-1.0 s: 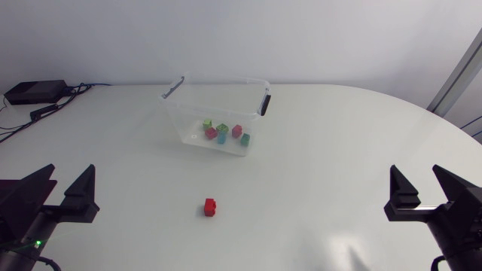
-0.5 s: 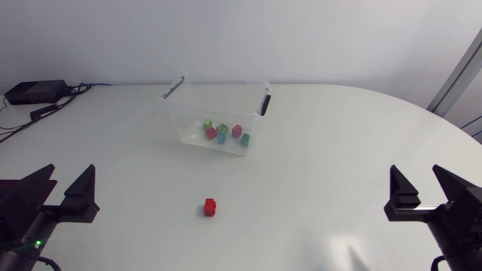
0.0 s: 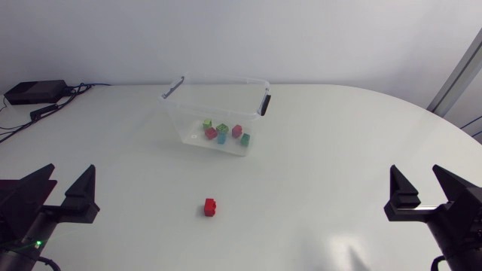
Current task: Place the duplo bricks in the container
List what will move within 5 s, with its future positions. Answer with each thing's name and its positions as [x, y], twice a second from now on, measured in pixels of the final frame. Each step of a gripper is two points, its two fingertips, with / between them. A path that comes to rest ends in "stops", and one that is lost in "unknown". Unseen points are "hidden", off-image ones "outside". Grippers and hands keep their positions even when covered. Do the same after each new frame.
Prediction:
robot's left gripper: [58, 168]/[101, 170] [56, 154]/[99, 157] [68, 153]/[108, 156] [128, 182]/[164, 195] [163, 198]/[195, 214] [181, 198]/[212, 213] [189, 199]/[219, 214] [189, 203]/[217, 217] [193, 203]/[216, 213] [200, 208]/[208, 212] [202, 205]/[209, 208]

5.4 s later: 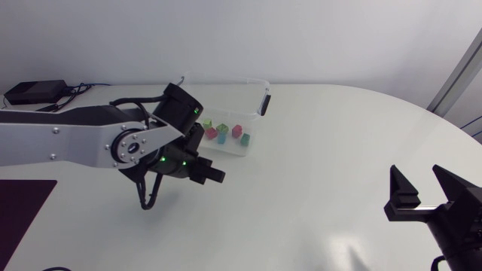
red duplo brick: hidden hidden [187, 98] [199, 86] [202, 94] [202, 107] [202, 122] [202, 131] stops
robot's left gripper: [199, 174]/[206, 177] [186, 139]/[194, 141] [185, 101]/[192, 102] [199, 91]/[206, 92] [203, 94]/[210, 95] [192, 94]/[219, 98] [164, 76]/[194, 77] [126, 71]/[161, 73] [90, 86]/[131, 89] [63, 125]/[107, 131] [60, 154]/[103, 157]

